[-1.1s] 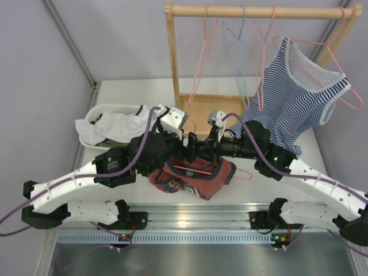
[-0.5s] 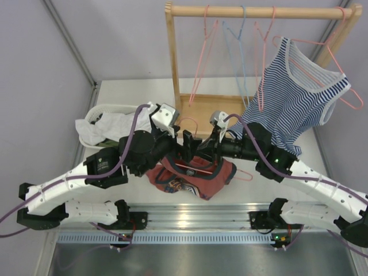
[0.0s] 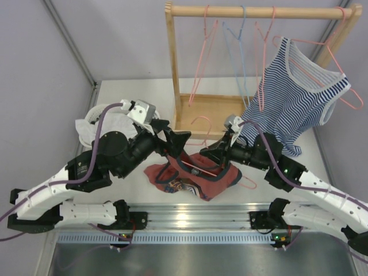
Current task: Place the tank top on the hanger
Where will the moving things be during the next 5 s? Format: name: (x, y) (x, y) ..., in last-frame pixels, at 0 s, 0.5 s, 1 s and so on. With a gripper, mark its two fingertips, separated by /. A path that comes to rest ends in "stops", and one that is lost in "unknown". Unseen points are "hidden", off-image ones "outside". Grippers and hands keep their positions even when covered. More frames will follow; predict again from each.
red printed tank top: (194, 175) (198, 167) (205, 159) (210, 156) (218, 151) (227, 142) (251, 128) (268, 115) (272, 110) (273, 107) (271, 107)
pink wire hanger: (209, 159) (226, 150) (241, 146) (248, 145) (257, 138) (270, 123) (291, 100) (306, 79) (310, 68) (308, 61) (303, 57)
robot's left gripper: (169, 122)/(190, 132) (165, 118)/(186, 128) (165, 118)/(186, 129) (166, 118)/(186, 129) (169, 119)/(189, 130) (166, 118)/(186, 129) (162, 118)/(182, 129) (164, 118)/(184, 130) (164, 118)/(184, 130) (167, 118)/(186, 130) (168, 117)/(189, 130)
robot's right gripper: (200, 151)/(200, 151) (226, 145)/(227, 145) (244, 140)/(244, 140) (250, 140)/(250, 140) (257, 130)/(257, 130) (271, 114)/(271, 114) (295, 91)/(295, 91) (308, 65)/(308, 65) (309, 57)/(309, 57) (309, 43)/(309, 43) (297, 44)/(298, 44)

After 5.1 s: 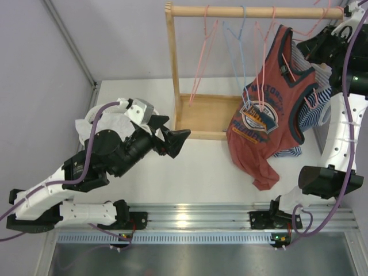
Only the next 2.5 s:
robot's left gripper: (169, 118)/(189, 130) (170, 118)/(191, 130) (170, 118)/(191, 130) (165, 118)/(185, 130) (168, 124)/(189, 133) (170, 137)/(191, 143)
robot's right gripper: (297, 45)/(297, 45) (295, 52)/(296, 53) (298, 54)/(307, 56) (297, 72)/(310, 75) (265, 121)/(279, 123) (259, 141)/(274, 144)

